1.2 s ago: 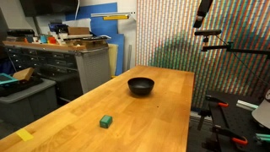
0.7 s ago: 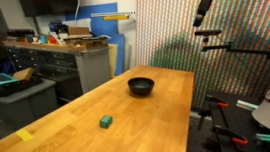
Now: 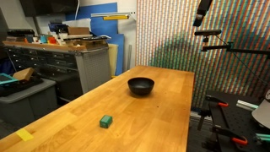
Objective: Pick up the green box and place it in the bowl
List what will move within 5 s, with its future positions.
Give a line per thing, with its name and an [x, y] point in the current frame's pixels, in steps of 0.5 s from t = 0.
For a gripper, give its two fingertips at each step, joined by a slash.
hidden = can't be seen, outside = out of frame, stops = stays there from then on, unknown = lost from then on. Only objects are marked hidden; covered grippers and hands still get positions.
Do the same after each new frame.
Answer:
gripper: [197, 25]/[196, 27] [195, 28]/[192, 29] [184, 36]/[177, 38] [169, 41]/[162, 44] [148, 55]/[140, 61] [132, 74]/[125, 84] [121, 88]/[112, 101] [114, 100]/[105, 114] [111, 107]/[102, 121] [112, 113]/[102, 127] [112, 116]/[105, 127]

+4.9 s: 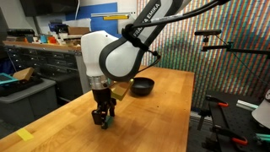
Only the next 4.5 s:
green box: [107, 122] [107, 109] [107, 96] [117, 79] [129, 72] [136, 74] [137, 80] [139, 86] [140, 89] [140, 89]
gripper: [112, 116]/[105, 128] [109, 113]/[105, 119] [110, 96]/[105, 101] [119, 77]/[114, 80] [132, 73]/[127, 75] [140, 74]/[135, 76] [142, 83]/[137, 85] [143, 87]/[137, 91] [143, 81]/[133, 85] [145, 67]/[136, 72]

